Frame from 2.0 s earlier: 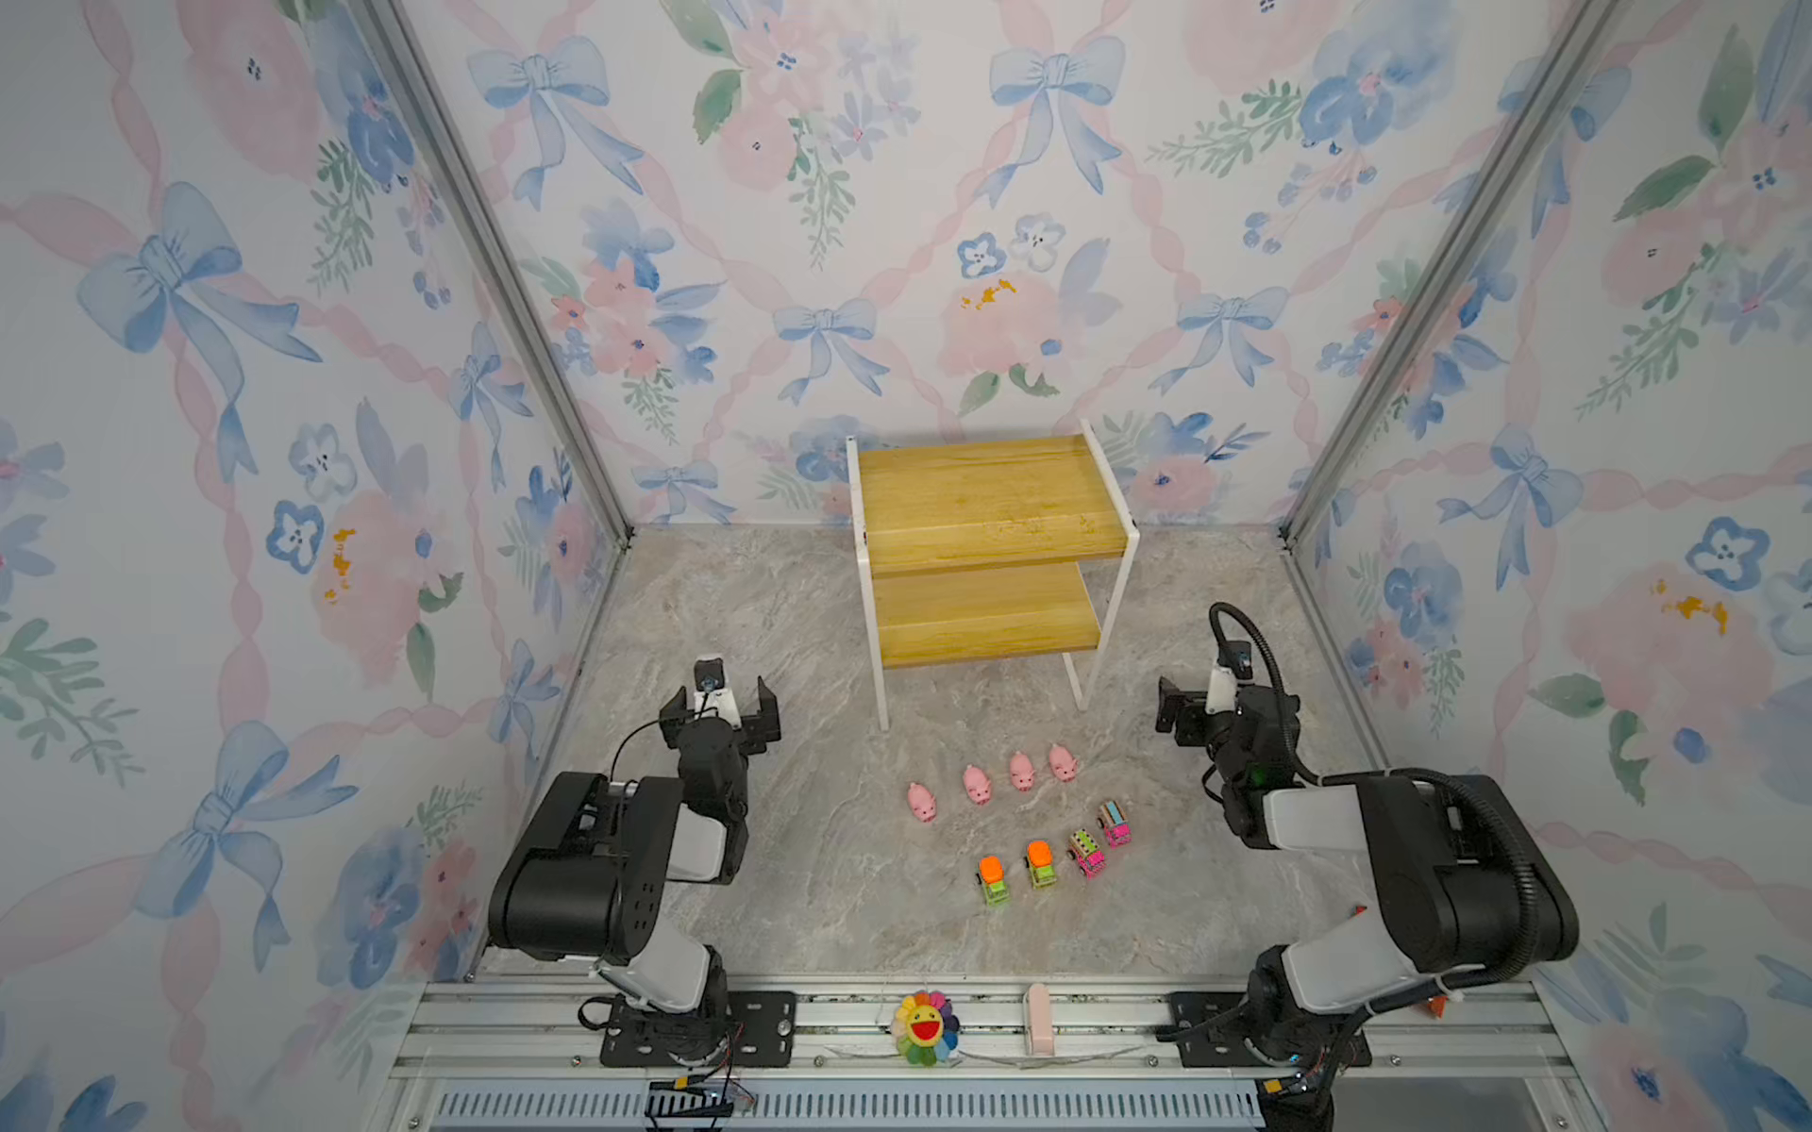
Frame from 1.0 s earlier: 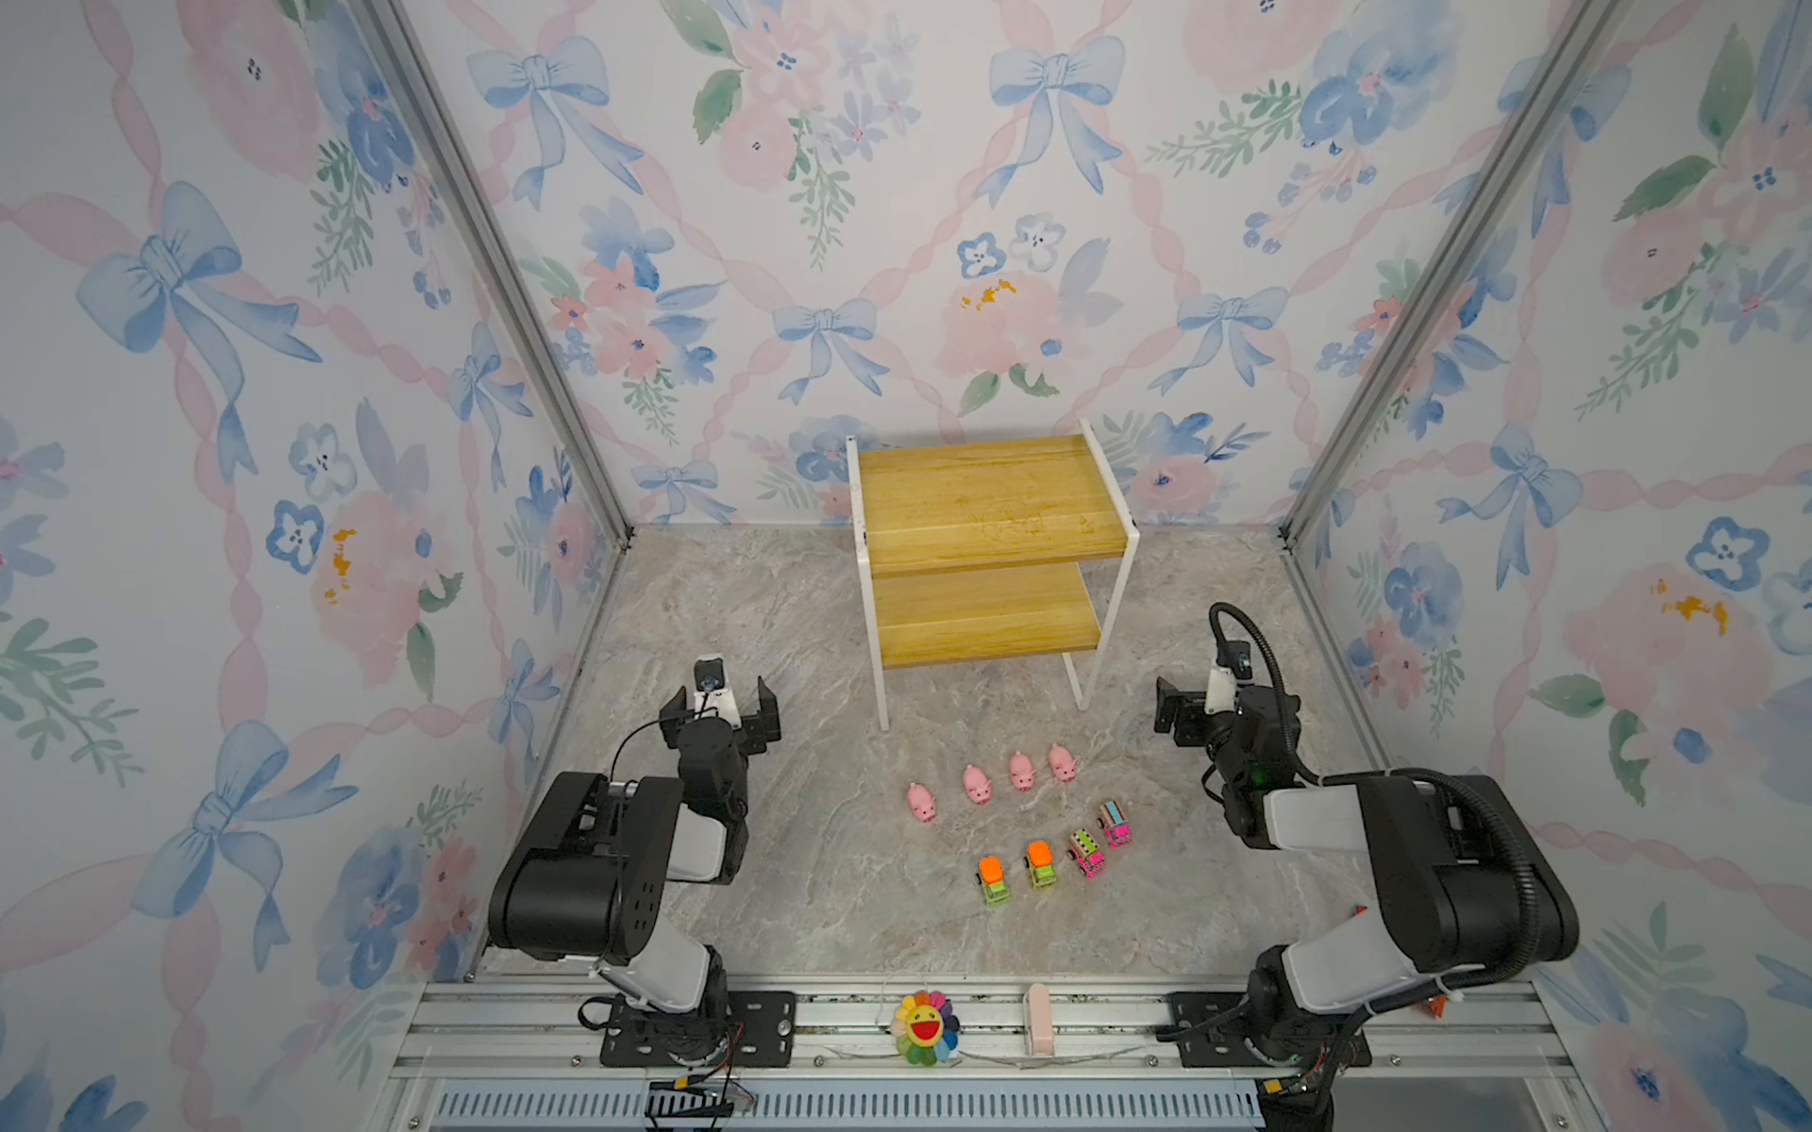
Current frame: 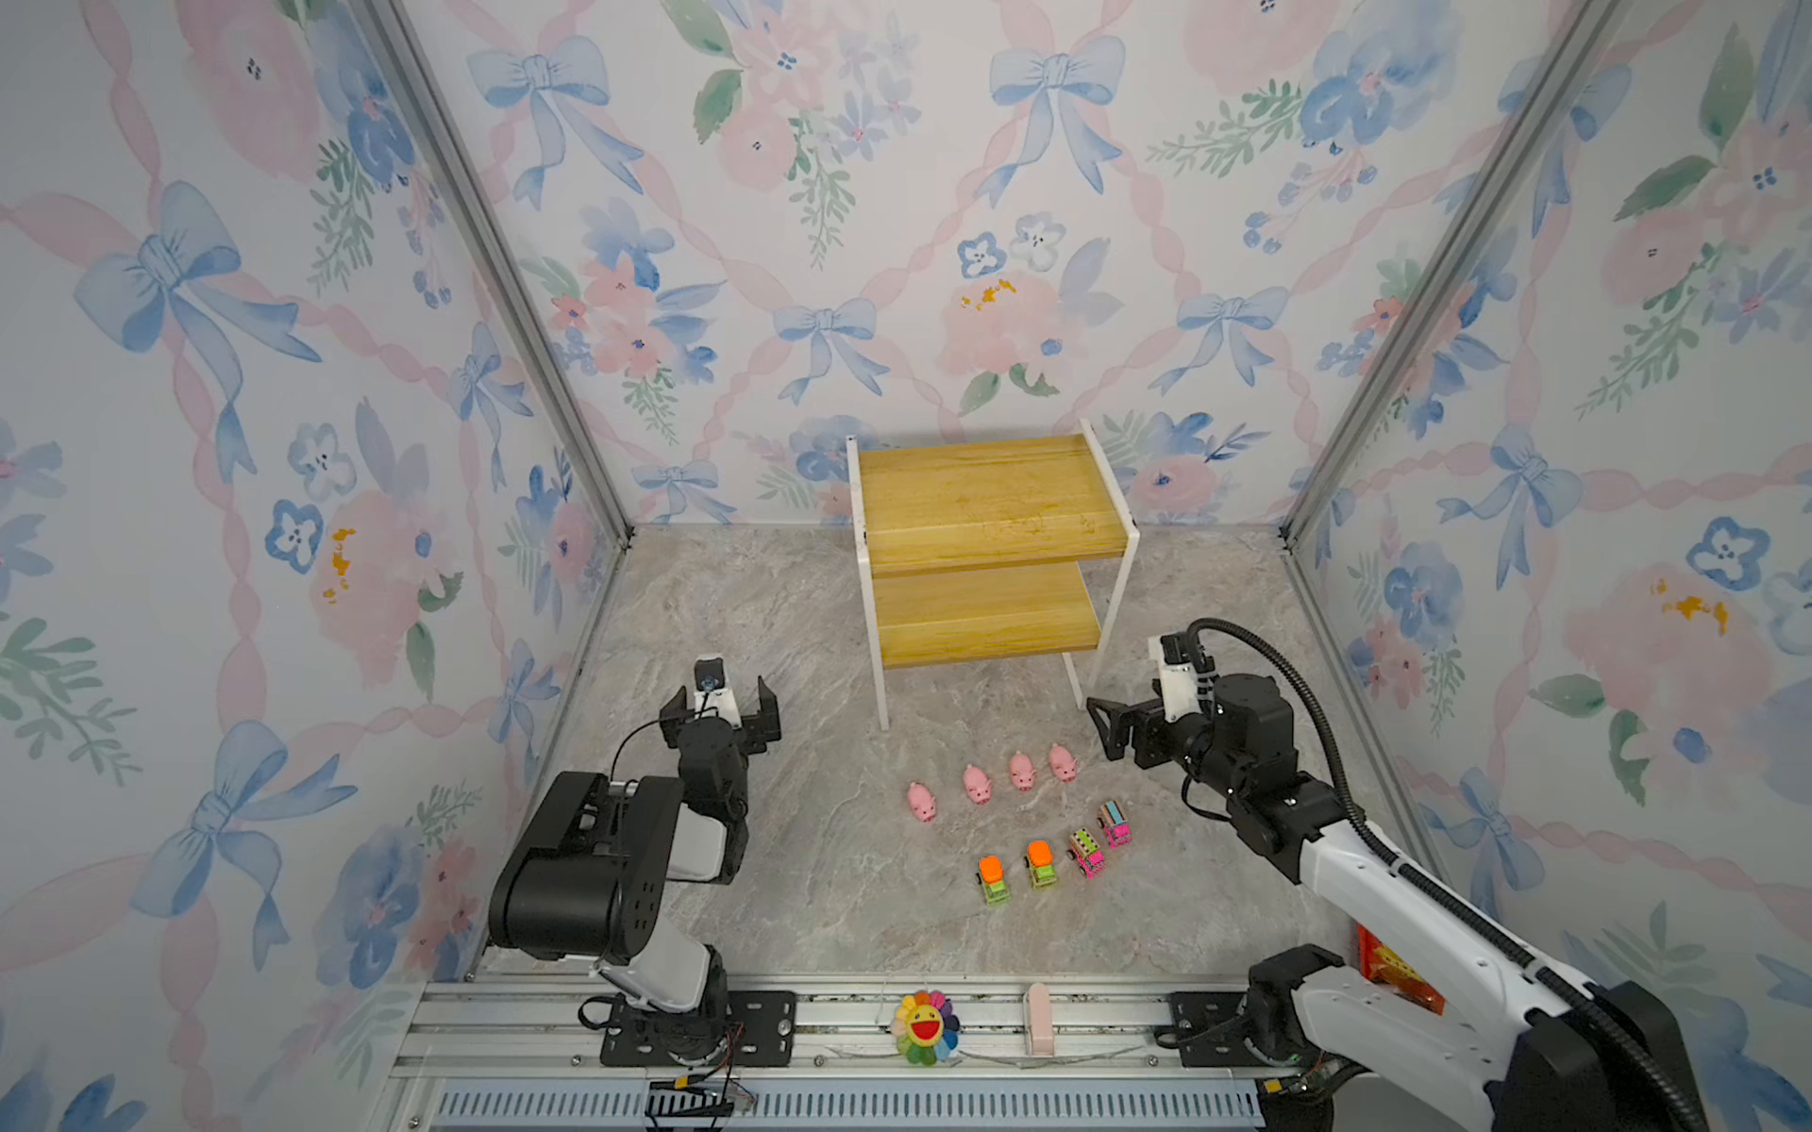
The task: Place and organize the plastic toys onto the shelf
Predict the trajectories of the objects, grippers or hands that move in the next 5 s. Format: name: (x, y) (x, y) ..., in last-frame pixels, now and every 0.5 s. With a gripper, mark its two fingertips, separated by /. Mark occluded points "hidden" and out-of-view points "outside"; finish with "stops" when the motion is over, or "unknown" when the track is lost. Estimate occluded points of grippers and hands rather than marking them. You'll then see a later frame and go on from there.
pink toy pig: (1062, 761) (1062, 761) (1062, 761) (1062, 761) (1062, 761) (1062, 761) (1062, 761) (1065, 753) (1065, 747) (1076, 708) (1049, 640)
robot's right gripper: (1089, 703)/(1151, 685) (1059, 779)/(1111, 767) (1050, 771)/(1096, 760) (1041, 774)/(1082, 762) (1046, 767)/(1082, 756) (1049, 770)/(1079, 761) (1052, 764)/(1076, 757) (1057, 758)/(1072, 754) (1057, 755)/(1068, 752) (1063, 714)/(1076, 709) (1038, 646)/(1051, 640)

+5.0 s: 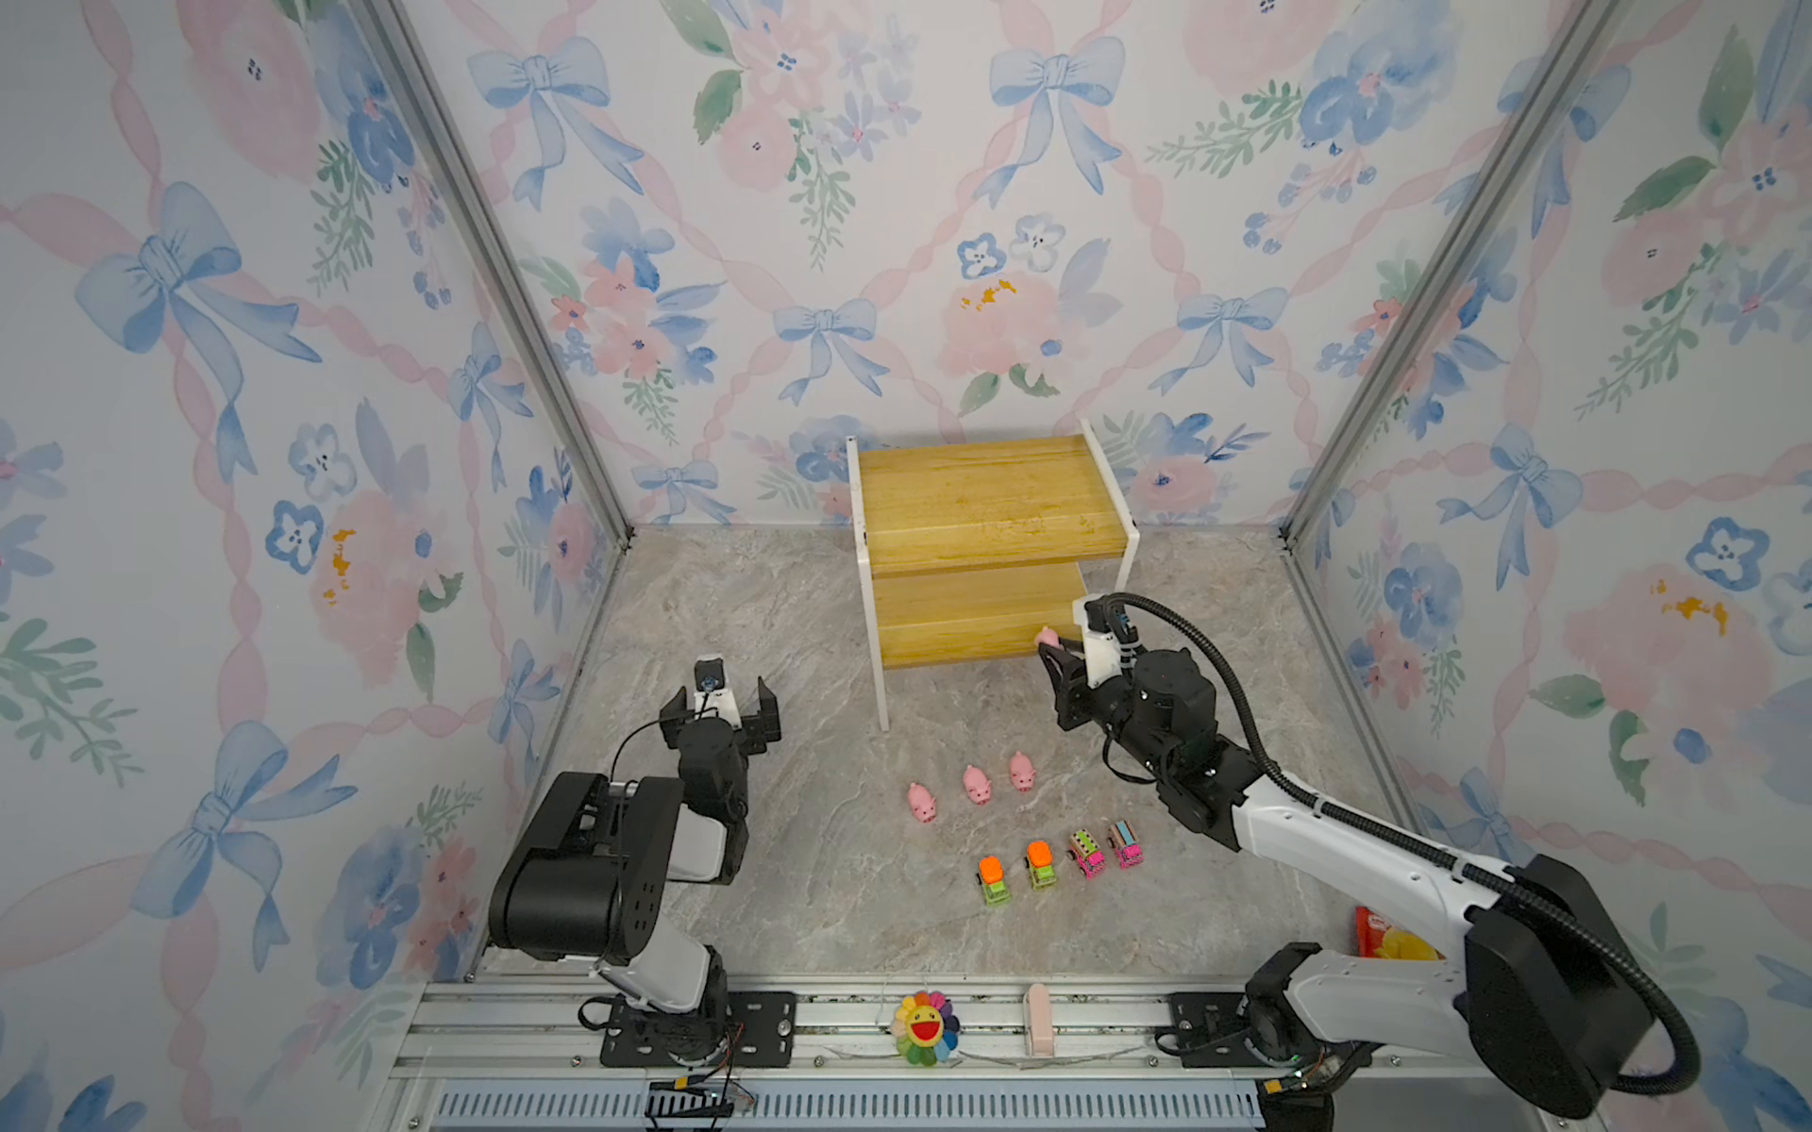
pink toy pig: (1050, 642) (1036, 606) (1045, 589) (1041, 613) stops
robot's right gripper: (1040, 648)/(1053, 642) (1027, 611)/(1041, 606) (1034, 595)/(1050, 592) (1029, 617)/(1044, 614) (1038, 606)/(1054, 603) (1037, 614)/(1054, 611) (1036, 614)/(1056, 611) (1032, 617)/(1061, 612) (1029, 621)/(1070, 614) (1041, 629)/(1094, 615) (1036, 738)/(1079, 711)

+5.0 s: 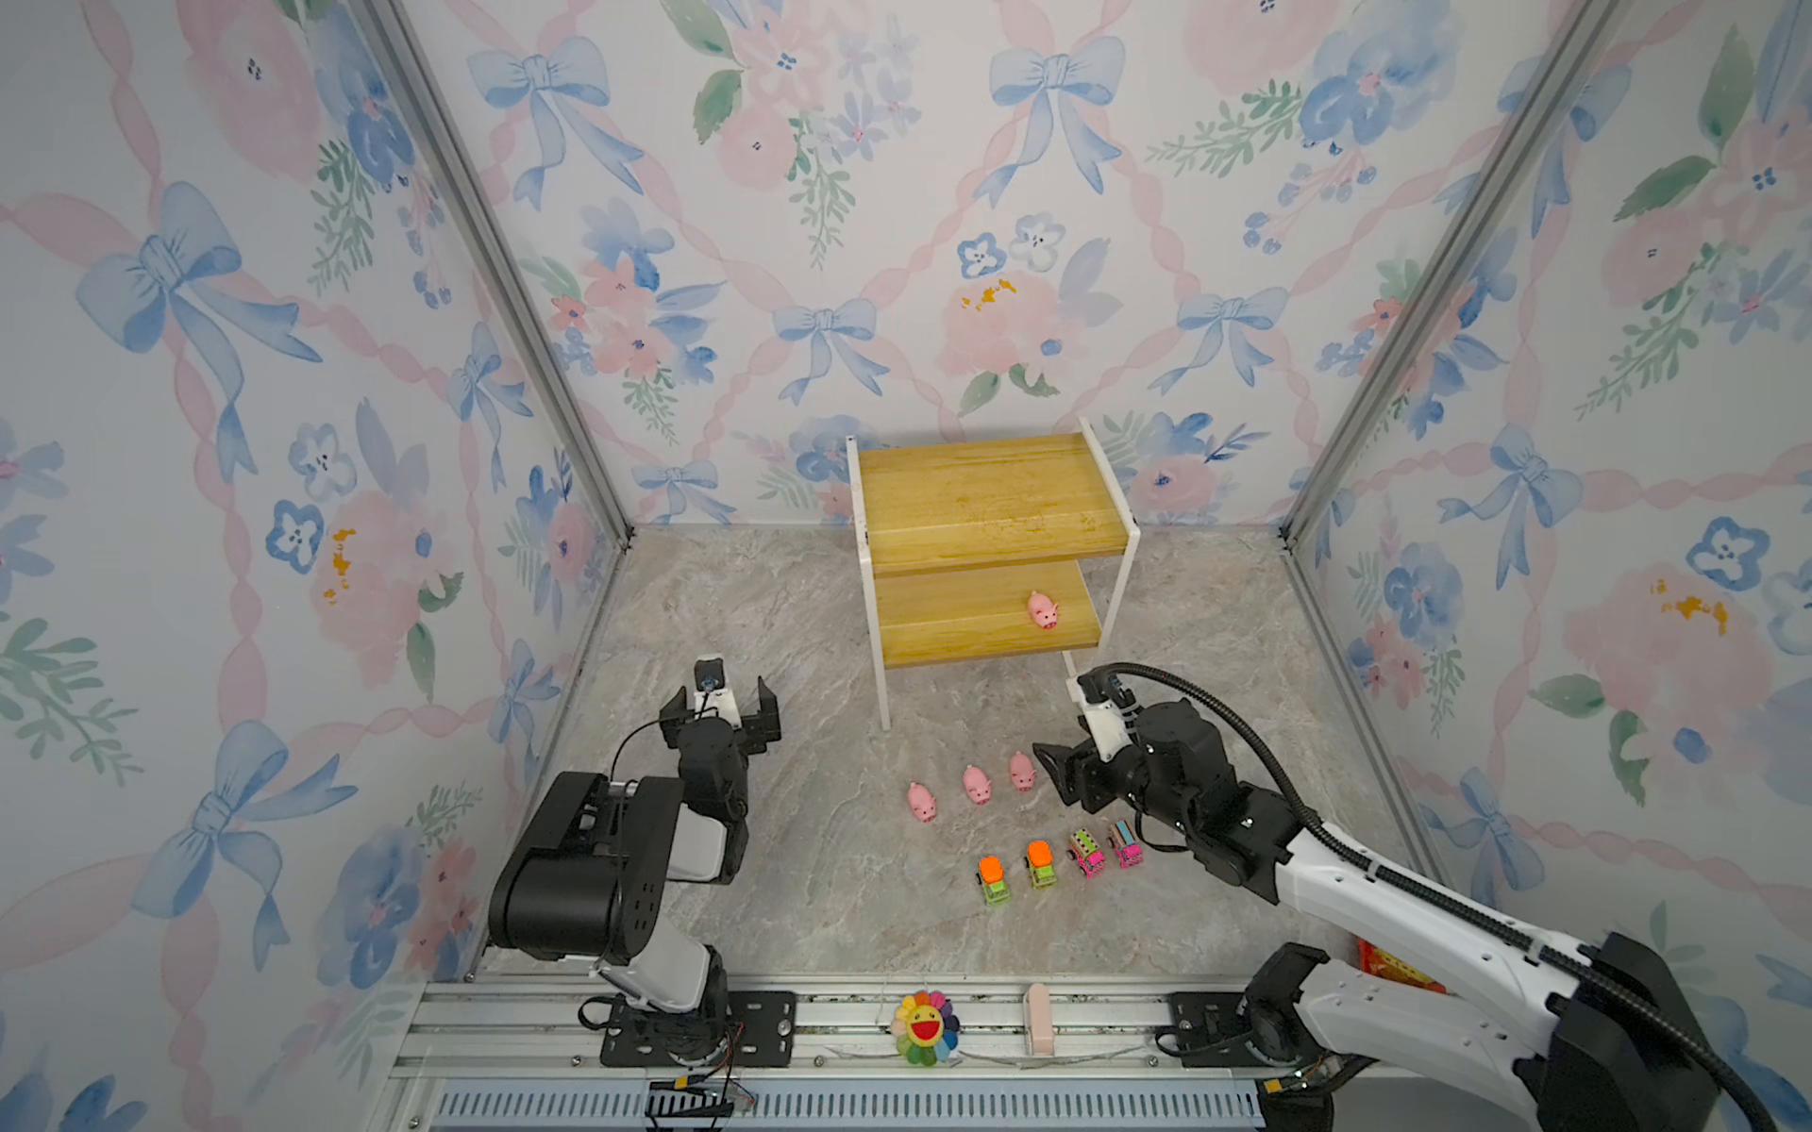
pink toy pig: (1019, 770) (1019, 770) (1019, 770) (1019, 769) (1019, 767) (1014, 741) (1002, 664) (982, 636) (982, 624) stops
robot's left gripper: (687, 689)/(760, 681) (695, 683)/(768, 679) (744, 643)/(816, 652) (791, 691)/(855, 701) (802, 708)/(863, 719) (811, 715)/(871, 727) (816, 716)/(874, 730) (829, 719)/(885, 738) stops
robot's right gripper: (1034, 749)/(1076, 722) (1012, 792)/(1050, 770) (1006, 787)/(1042, 769) (1002, 780)/(1034, 766) (1010, 774)/(1029, 766) (1006, 762)/(1022, 754) (988, 664)/(1006, 656) (971, 645)/(990, 637) (971, 626)/(991, 619) stops

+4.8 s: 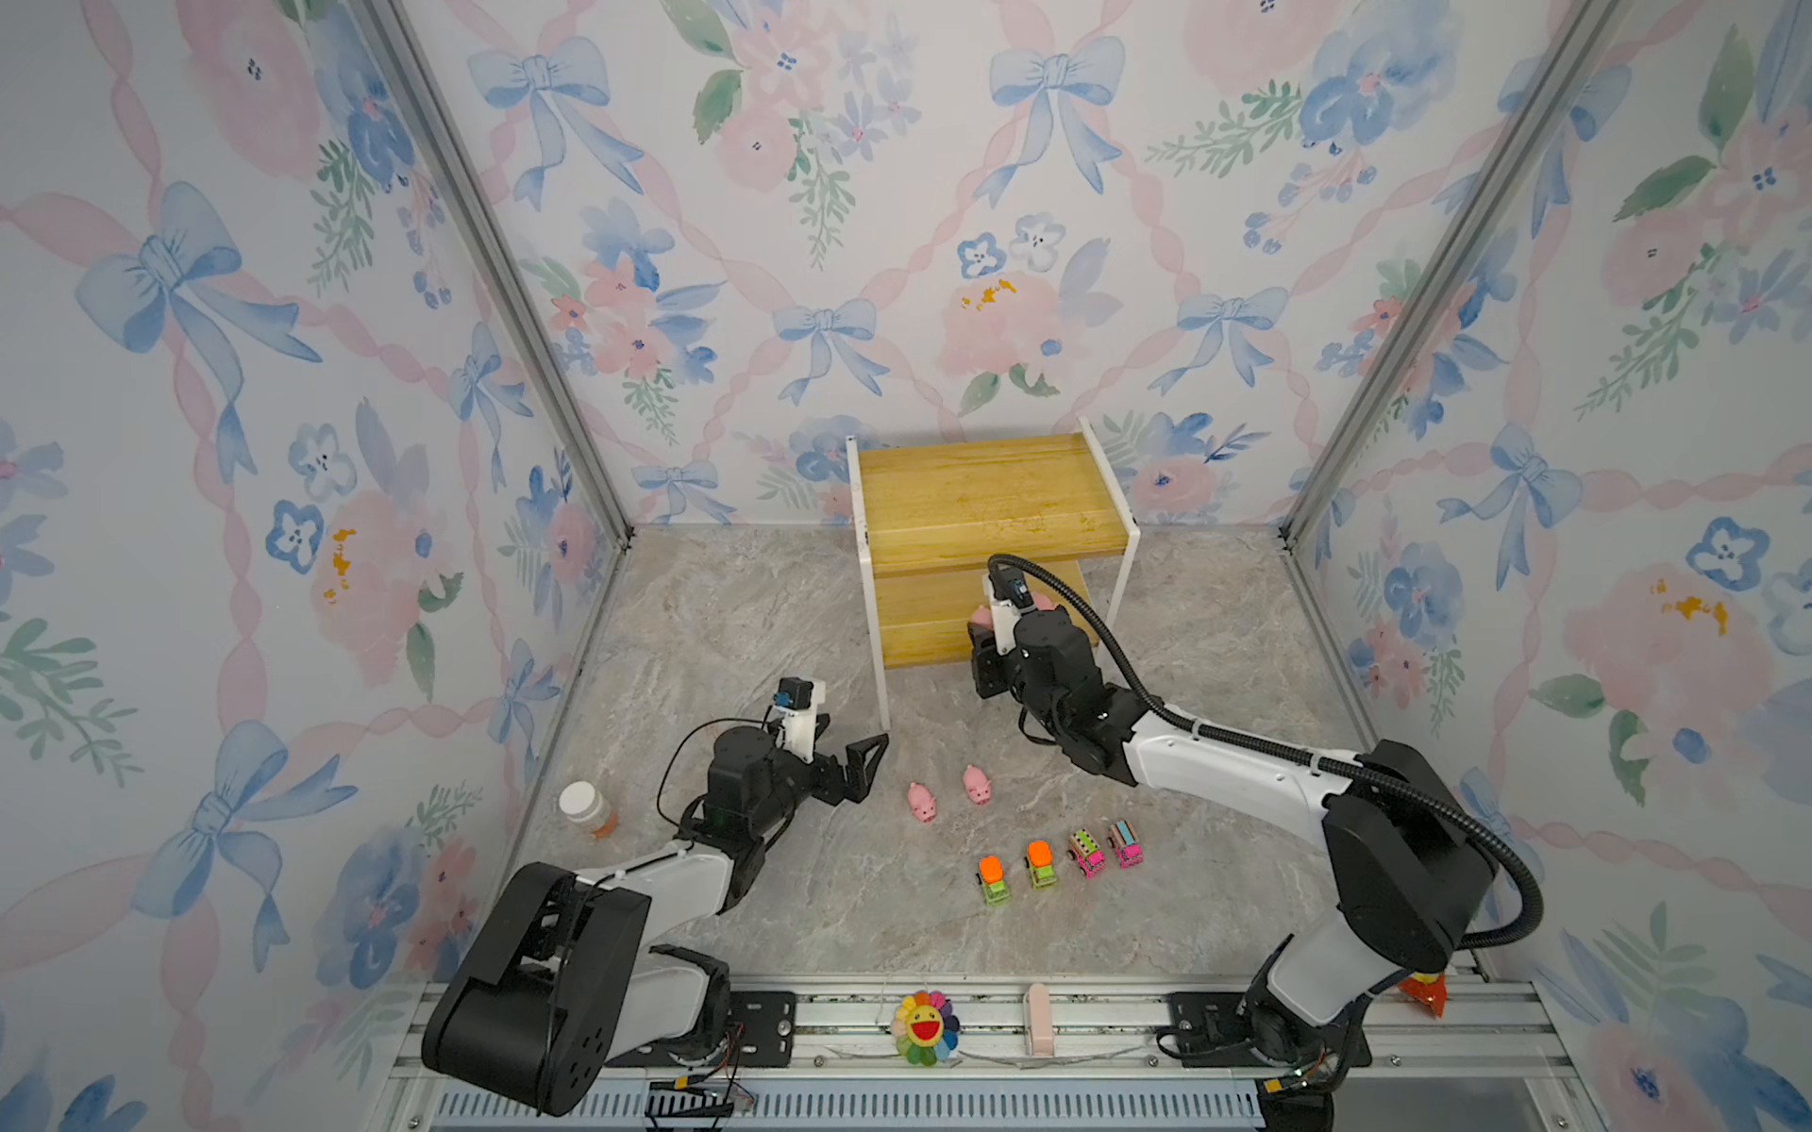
robot's right gripper: (971, 626)/(991, 619) (966, 626)/(987, 619) (973, 623)/(995, 616) (974, 622)/(1003, 613) (977, 629)/(1025, 612) (998, 687)/(1049, 653) (1015, 731)/(1061, 698) (998, 778)/(1041, 746) (1013, 766)/(1057, 739) (990, 795)/(1031, 768) (967, 803)/(1003, 782)

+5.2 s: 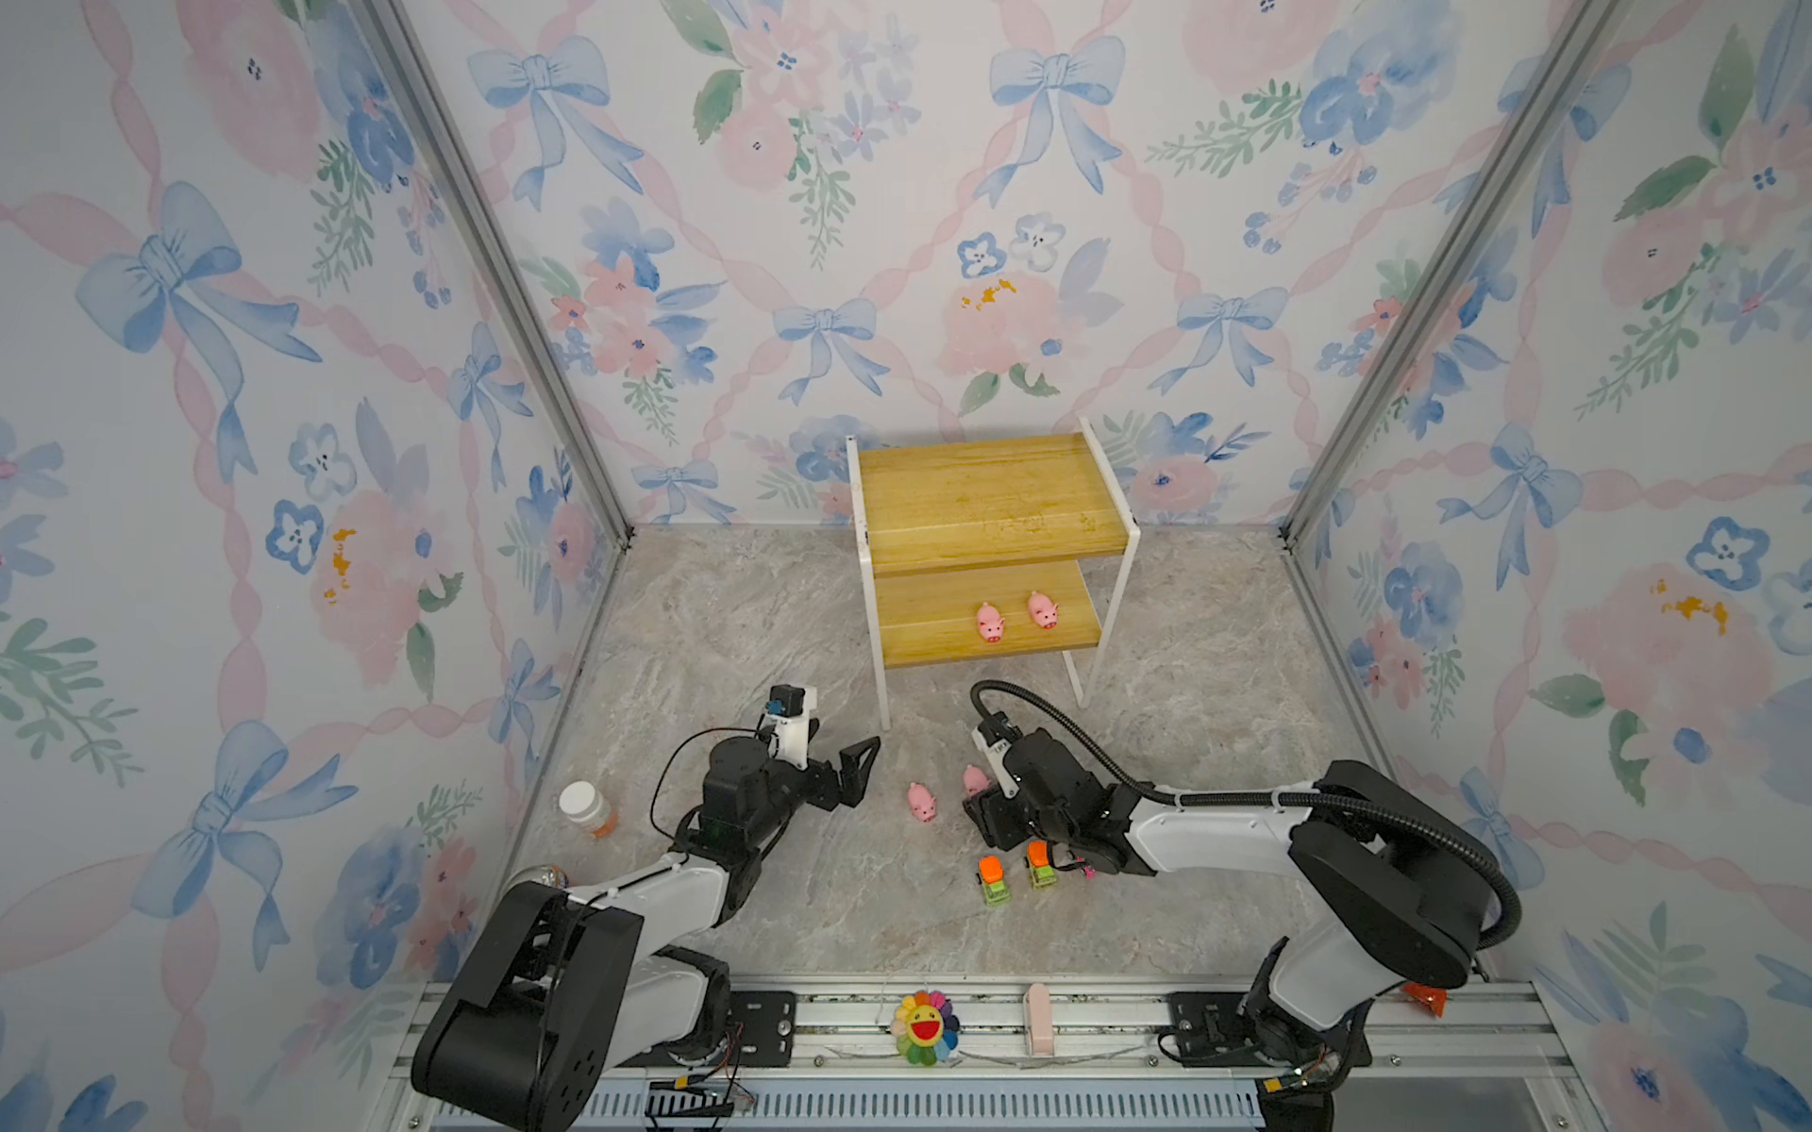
pink toy pig: (977, 784) (977, 784) (975, 782) (968, 755) (943, 679) (935, 655) (941, 648) (944, 631) stops
robot's right gripper: (964, 807)/(998, 787) (963, 799)/(988, 786) (968, 795)/(981, 787) (967, 779)/(979, 771) (932, 683)/(946, 674) (932, 669)/(947, 660) (938, 660)/(953, 652) (938, 641)/(955, 634) stops

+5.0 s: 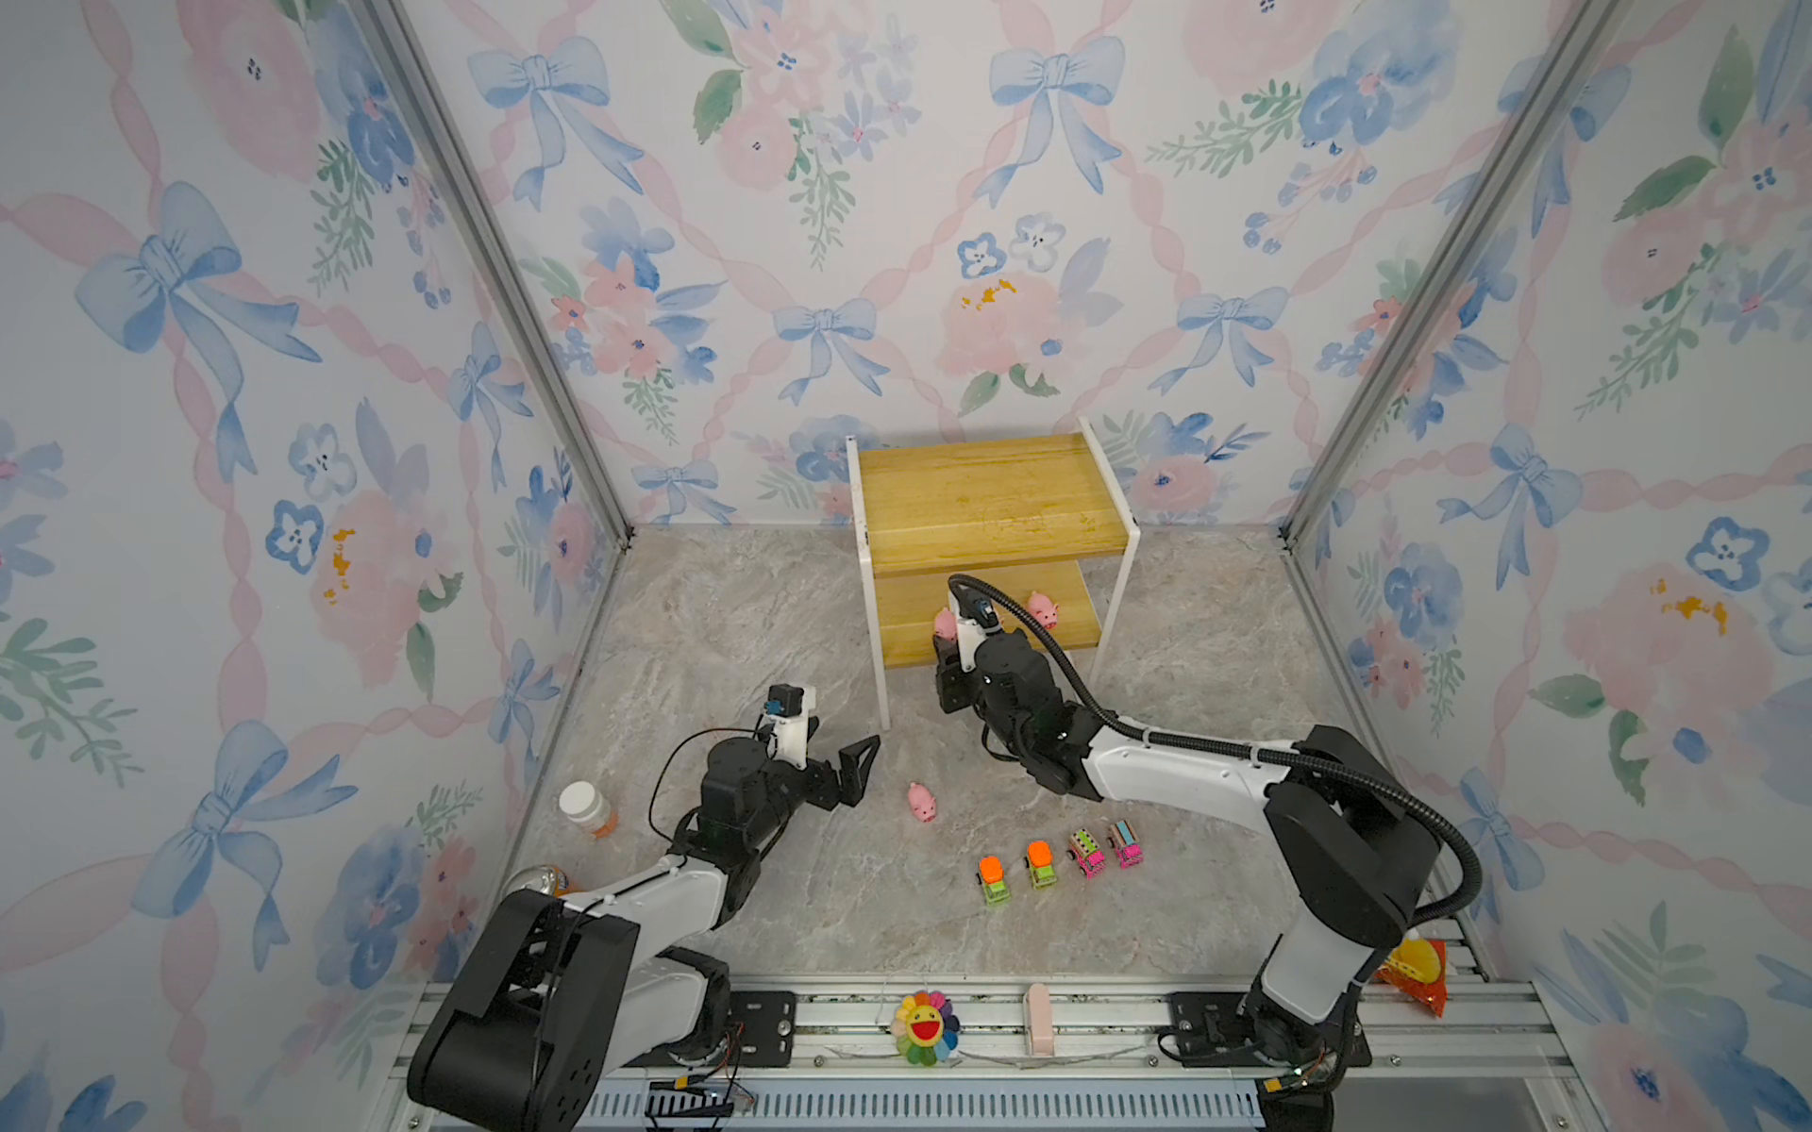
robot's right gripper: (937, 638)/(957, 631) (932, 640)/(964, 629) (947, 652)/(995, 632) (950, 730)/(994, 696) (974, 812)/(1010, 778) (940, 837)/(972, 805) (914, 828)/(942, 800) (918, 820)/(935, 805) (912, 816)/(931, 800) (914, 809)/(926, 798) (923, 798)/(934, 789)

